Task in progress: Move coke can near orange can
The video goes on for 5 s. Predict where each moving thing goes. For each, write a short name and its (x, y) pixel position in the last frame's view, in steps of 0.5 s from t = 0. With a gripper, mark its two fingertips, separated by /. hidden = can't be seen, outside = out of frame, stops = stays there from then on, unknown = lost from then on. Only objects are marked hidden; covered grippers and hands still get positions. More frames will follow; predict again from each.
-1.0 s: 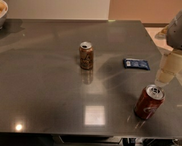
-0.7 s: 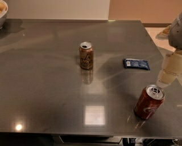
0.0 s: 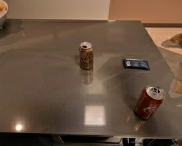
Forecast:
red coke can: (149, 102) (149, 102) (149, 102) (149, 102) (148, 101) (145, 97) (137, 88) (125, 78) (114, 70) (107, 66) (101, 62)
robot gripper: (162, 45)/(172, 96) (160, 55)/(176, 109) (154, 64)/(173, 118) (149, 72)/(167, 121) (146, 80)/(157, 113) (142, 82)/(148, 104) (134, 74)/(139, 94) (124, 64)/(126, 83) (113, 56)/(113, 73) (107, 54)/(106, 69) (100, 51)/(99, 64)

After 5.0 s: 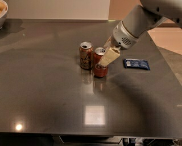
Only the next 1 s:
robot gripper: (100, 51)/(99, 64) (99, 50)/(96, 63) (98, 50)/(95, 62)

